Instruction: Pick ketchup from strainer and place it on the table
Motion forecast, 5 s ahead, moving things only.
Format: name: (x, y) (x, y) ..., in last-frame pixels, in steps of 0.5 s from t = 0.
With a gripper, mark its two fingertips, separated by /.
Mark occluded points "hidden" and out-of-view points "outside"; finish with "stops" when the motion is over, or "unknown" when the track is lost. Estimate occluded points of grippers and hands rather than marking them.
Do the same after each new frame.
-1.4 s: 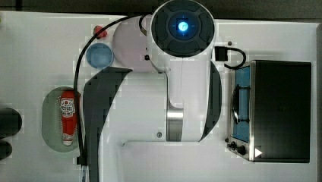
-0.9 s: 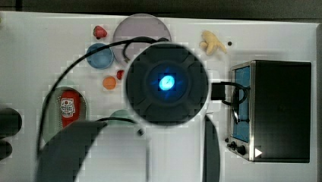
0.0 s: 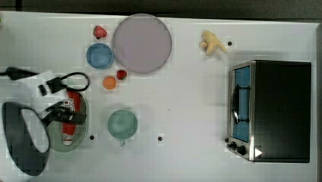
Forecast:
red ketchup bottle: (69, 116) (69, 116) (69, 116) (69, 116) hidden hidden (63, 117) (57, 105) (113, 67) hidden hidden
gripper: (78, 116)/(48, 108) (49, 120)/(19, 119) (70, 123)/(45, 122) (81, 123)/(58, 122) (80, 113)/(58, 112) (78, 113)/(62, 112) (68, 118)/(53, 115) (58, 105)/(39, 101) (114, 74)/(95, 69) (197, 73)/(179, 65) (209, 90)/(194, 82)

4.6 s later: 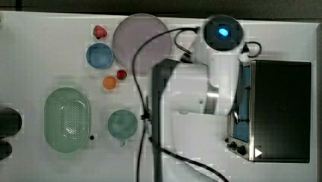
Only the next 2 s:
gripper: (209, 78)/(192, 69) (200, 96)/(185, 89) (176, 103)/(161, 98) (177, 108)/(158, 101) (188, 86)/(165, 78)

